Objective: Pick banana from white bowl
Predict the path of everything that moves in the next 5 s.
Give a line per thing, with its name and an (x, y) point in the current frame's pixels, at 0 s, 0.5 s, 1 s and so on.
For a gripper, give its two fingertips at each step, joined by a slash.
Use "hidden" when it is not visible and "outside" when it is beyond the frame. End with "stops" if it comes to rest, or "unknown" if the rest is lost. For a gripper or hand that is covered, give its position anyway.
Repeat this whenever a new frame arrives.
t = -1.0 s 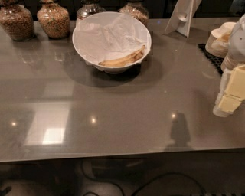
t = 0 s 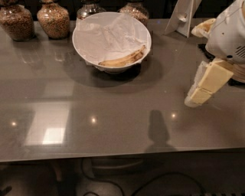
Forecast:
robot gripper: (190, 103)/(193, 32) (163, 88)/(172, 16) (149, 76)/(158, 5) (141, 66)/(146, 5) (131, 61)/(133, 14) (124, 58)/(125, 25) (123, 53)/(121, 38) (122, 53)/(119, 46) (120, 62)/(120, 45) (120, 65)/(120, 47) (121, 67)/(121, 51)

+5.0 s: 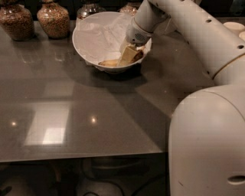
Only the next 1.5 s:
spotted yellow banana: (124, 59) (124, 59) (124, 56) (124, 51)
robot gripper: (121, 67)/(121, 51) (122, 67)/(122, 55) (123, 63)/(122, 53) (124, 58)/(122, 48)

